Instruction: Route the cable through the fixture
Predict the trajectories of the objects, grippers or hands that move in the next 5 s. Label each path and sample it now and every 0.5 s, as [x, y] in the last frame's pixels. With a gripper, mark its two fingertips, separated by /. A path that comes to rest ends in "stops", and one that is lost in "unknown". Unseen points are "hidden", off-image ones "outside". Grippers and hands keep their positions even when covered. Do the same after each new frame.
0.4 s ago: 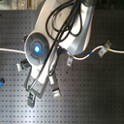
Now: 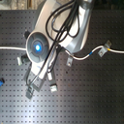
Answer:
white cable with colored bands: [64, 50] [63, 49] [63, 49] [62, 49] [62, 49] [64, 49] [65, 49] [66, 50] [66, 51] stops
robot's right gripper: [51, 55]/[52, 54] [49, 49]/[49, 48] [44, 47]/[45, 46] [49, 51]/[50, 50] [54, 49]/[55, 48] [55, 44]/[56, 43] [54, 43]/[55, 43] [45, 42]/[46, 42] [38, 40]/[39, 40] [40, 38]/[40, 39] [40, 38]/[41, 38]

